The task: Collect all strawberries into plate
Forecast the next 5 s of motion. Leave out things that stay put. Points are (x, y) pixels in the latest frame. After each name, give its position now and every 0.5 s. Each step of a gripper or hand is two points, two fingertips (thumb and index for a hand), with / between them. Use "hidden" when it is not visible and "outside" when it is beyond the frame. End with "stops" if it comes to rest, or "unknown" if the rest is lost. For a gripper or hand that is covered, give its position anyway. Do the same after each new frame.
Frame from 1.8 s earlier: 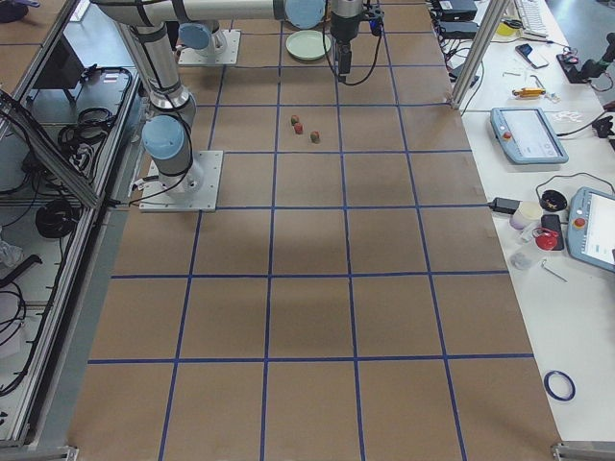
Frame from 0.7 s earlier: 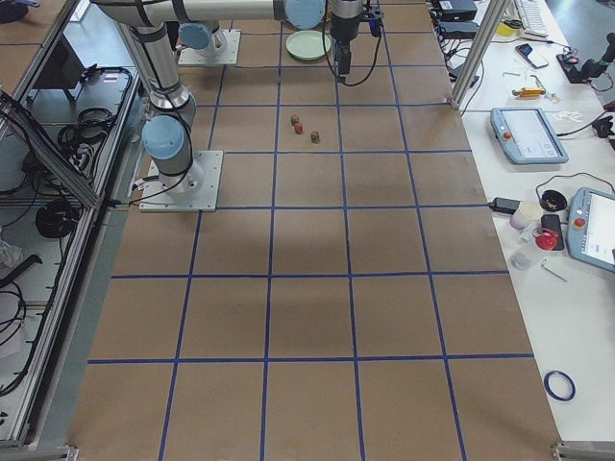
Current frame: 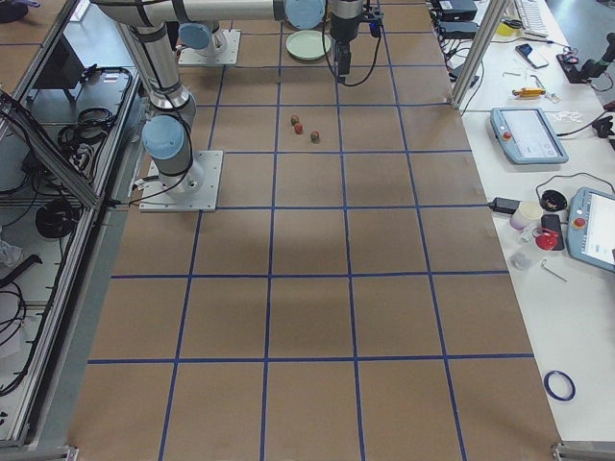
robot's right gripper: (339, 62)/(341, 81) (338, 62)/(341, 82) (338, 62)/(341, 82) (338, 63)/(341, 83) (336, 73)/(339, 92) (326, 94)/(329, 112) (321, 109)/(324, 126) (316, 118)/(319, 135) (309, 127)/(313, 144) (310, 129)/(313, 144) (314, 130)/(317, 145)

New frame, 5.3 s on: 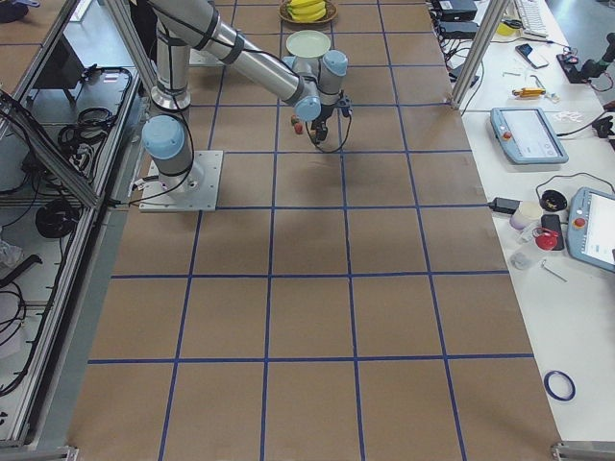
red strawberry with green top: (315, 137) (318, 135) (320, 131) (327, 108) (321, 93) (314, 82) (312, 85) hidden hidden hidden hidden
robot's right gripper: (314, 130)/(317, 144) (313, 136)/(314, 142) (319, 130)/(321, 136) (327, 107)/(328, 113) (323, 74)/(324, 80) (311, 81)/(311, 88) (309, 73)/(310, 88) (310, 80)/(311, 96) (307, 104)/(307, 119) (314, 117)/(307, 132) (315, 123)/(300, 134)

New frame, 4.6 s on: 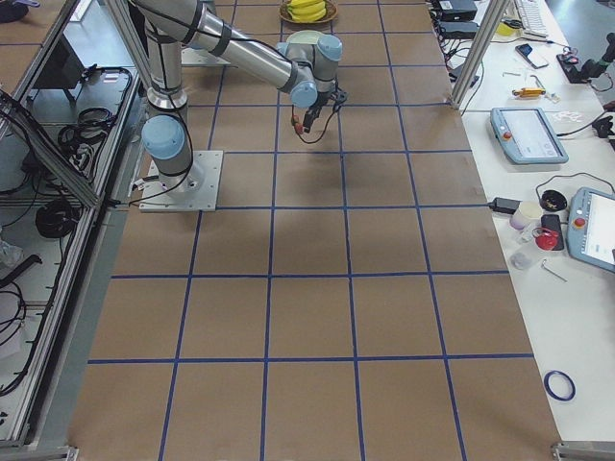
red strawberry: (299, 129) (299, 129) (299, 129) (300, 127) (303, 125) (306, 122) (310, 97) (304, 93) (297, 93) stops
robot's right gripper: (316, 118)/(307, 132) (314, 124)/(298, 135) (310, 127)/(293, 137) (308, 126)/(292, 135) (305, 129)/(297, 134) (313, 123)/(307, 127) (317, 94)/(313, 100) (303, 88)/(301, 95) (300, 91)/(299, 98) (304, 82)/(300, 99) (300, 97)/(295, 111)

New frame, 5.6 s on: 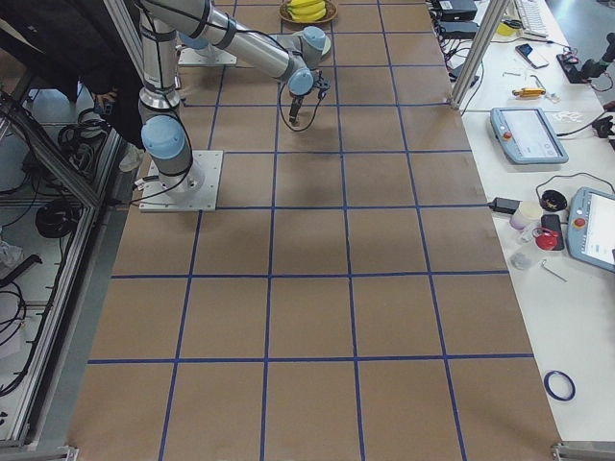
red strawberry with green top: (295, 120) (297, 120) (300, 119) (305, 115) (311, 109) (311, 109) (311, 109) (311, 109) (311, 109) (311, 109) (316, 105)
person's hand: (114, 95)/(109, 107) (103, 96)/(98, 107) (92, 97)/(87, 108) (86, 97)/(81, 107) (84, 95)/(79, 105) (86, 94)/(81, 103) (106, 91)/(99, 101) outside outside outside outside
robot's right gripper: (297, 109)/(292, 122) (294, 114)/(290, 125) (292, 119)/(290, 126) (293, 121)/(292, 122) (297, 118)/(296, 118) (307, 108)/(306, 113) (308, 99)/(312, 115) (309, 101)/(315, 116) (310, 102)/(315, 116) (312, 104)/(314, 115) (312, 107)/(314, 113)

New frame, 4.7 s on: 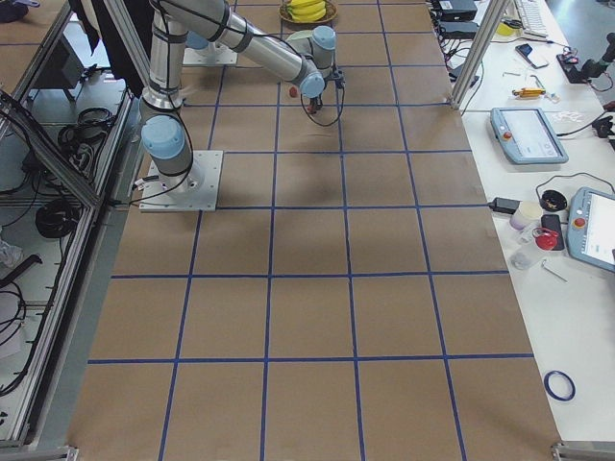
red strawberry with green top: (311, 109) (321, 100) (326, 92) (322, 87) (315, 89) (309, 91) stops
robot's left gripper: outside outside outside outside outside outside outside outside outside/(322, 2) (323, 9)/(325, 22) (324, 37)/(329, 51)
robot's right gripper: (312, 107)/(314, 114) (315, 105)/(316, 111) (331, 86)/(330, 92) (323, 87)/(322, 93) (314, 88)/(313, 95) (319, 77)/(314, 94) (331, 73)/(326, 91) (331, 76)/(329, 94) (317, 75)/(314, 92) (319, 72)/(316, 91) (329, 69)/(329, 88)

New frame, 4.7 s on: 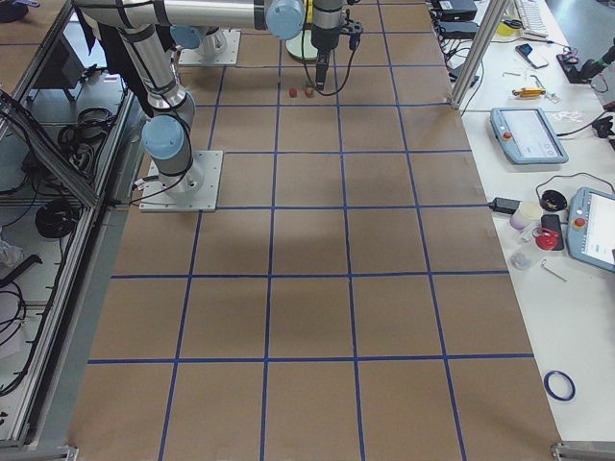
red strawberry with green top: (310, 86) (310, 86) (310, 86) (310, 86) (310, 86) (310, 86) (311, 83) (314, 75) (311, 65) (306, 55) (301, 44)
robot's left gripper: (324, 25)/(328, 39) (324, 44)/(330, 58) (317, 64)/(330, 75) (310, 74)/(327, 82) (306, 79)/(322, 87) (304, 80)/(319, 87) (308, 84)/(315, 87) (311, 78)/(317, 81) (310, 55)/(316, 59) (303, 41)/(308, 45) (298, 37)/(305, 43)

